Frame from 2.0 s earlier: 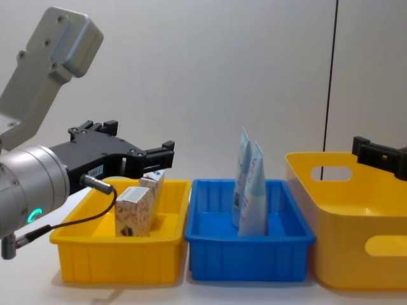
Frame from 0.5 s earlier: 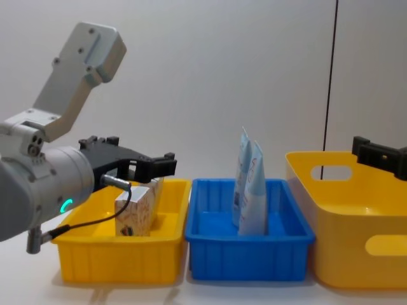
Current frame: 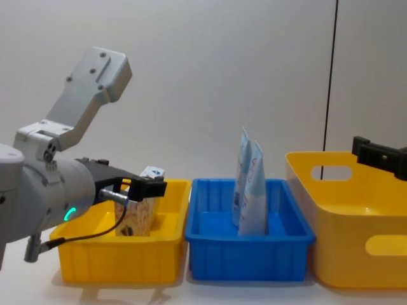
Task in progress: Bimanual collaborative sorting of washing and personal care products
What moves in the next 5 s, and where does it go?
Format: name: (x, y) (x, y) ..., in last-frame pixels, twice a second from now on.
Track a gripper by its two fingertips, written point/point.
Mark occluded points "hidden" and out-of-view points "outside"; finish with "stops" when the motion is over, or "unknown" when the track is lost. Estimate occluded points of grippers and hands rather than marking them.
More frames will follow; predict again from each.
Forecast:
red floral tissue pack: (133, 216) (133, 216) (133, 216) (133, 216) (133, 216) (130, 216) (126, 215) (126, 202) (132, 172) (145, 142) (160, 123)
left gripper: (162, 185)/(104, 165) (155, 198)/(100, 179) (153, 204)/(99, 189) (151, 208)/(99, 194) (150, 212)/(99, 200) (147, 213)/(106, 204) (140, 210)/(112, 204) (138, 194)/(111, 188) (142, 161)/(117, 153) (153, 130)/(129, 120) (166, 109)/(144, 96)

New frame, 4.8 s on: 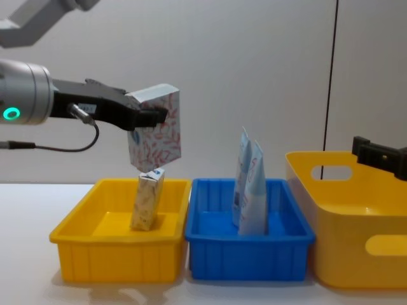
red floral tissue pack: (154, 128) (169, 115) (191, 122) (206, 138) (210, 156) (209, 164) stops
left gripper: (162, 115)/(139, 104) (173, 100)/(151, 86) (190, 106)/(172, 87) (202, 121)/(185, 98) (205, 139)/(189, 114) (203, 146)/(187, 120) stops
right gripper: (359, 146)/(406, 139) (359, 146)/(406, 139) (359, 146)/(406, 139) (359, 146)/(406, 139) (356, 144)/(406, 137) (348, 138)/(404, 131) (333, 128)/(382, 118) (324, 137)/(359, 118) (324, 159)/(339, 131) (317, 182)/(316, 146) (295, 197)/(289, 157)

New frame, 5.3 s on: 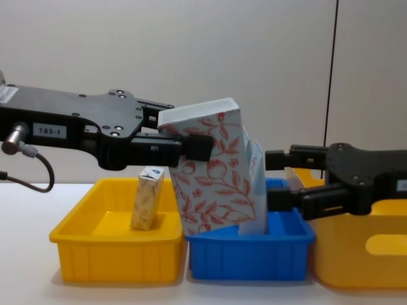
red floral tissue pack: (208, 165) (208, 165) (208, 165) (207, 166) (205, 167) (206, 164) (228, 156) (266, 145) (313, 135) (345, 135) (369, 142)
left gripper: (203, 148)/(186, 122) (203, 148)/(186, 122) (203, 148)/(186, 122) (203, 148)/(186, 122) (203, 148)/(187, 122) (205, 155)/(190, 118) (205, 160)/(192, 116) stops
right gripper: (277, 200)/(272, 160) (247, 203)/(246, 162) (218, 206)/(220, 164) (198, 204)/(203, 168) (190, 199)/(195, 171) (192, 195)/(196, 170) (213, 186)/(217, 163) (250, 174)/(253, 152) (297, 161)/(299, 142) (330, 158)/(336, 141) (353, 161)/(365, 146)

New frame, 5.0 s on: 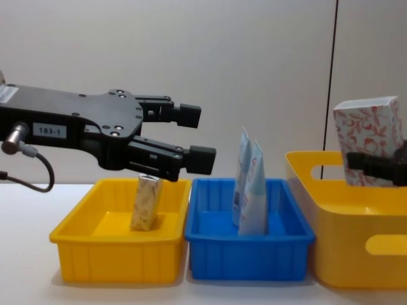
red floral tissue pack: (369, 142) (381, 144) (370, 142) (352, 201) (375, 221) (369, 227) stops
right gripper: (353, 161)/(365, 146) (367, 159)/(384, 148) (358, 156)/(380, 147) (337, 154)/(364, 144) (329, 144)/(371, 128) (335, 125)/(380, 111) (341, 125)/(391, 116) (331, 145)/(386, 140) (306, 166)/(362, 161) (272, 178)/(329, 172) (259, 182)/(316, 175)

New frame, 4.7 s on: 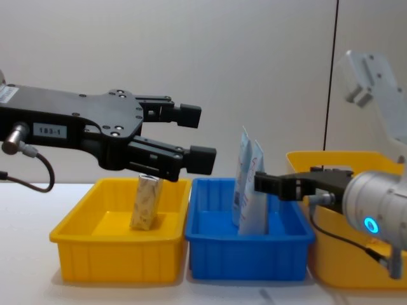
blue and white tube with red logo: (254, 198) (254, 198) (254, 198) (254, 198) (254, 198) (254, 198) (254, 198) (254, 198) (254, 198) (253, 197) (251, 189)
right gripper: (259, 182)/(316, 175) (259, 183)/(315, 176) (267, 183)/(322, 177) (274, 180)/(328, 175) (267, 175)/(320, 170) (260, 172)/(313, 167) (251, 171)/(302, 165) (241, 171)/(291, 164) (238, 171)/(276, 166) (242, 172)/(265, 168) (247, 165)/(258, 162)

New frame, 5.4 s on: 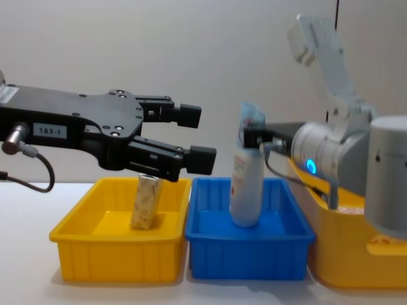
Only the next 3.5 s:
blue and white tube with red logo: (248, 162) (261, 109) (310, 95) (341, 128) (356, 158) (348, 189) (343, 196) (340, 197)
right gripper: (247, 136)/(258, 132) (265, 81)/(275, 78) (313, 67)/(325, 65) (342, 102)/(354, 99) (355, 131)/(368, 128) (348, 147)/(367, 144) (332, 131)/(366, 129) (315, 108)/(366, 107)

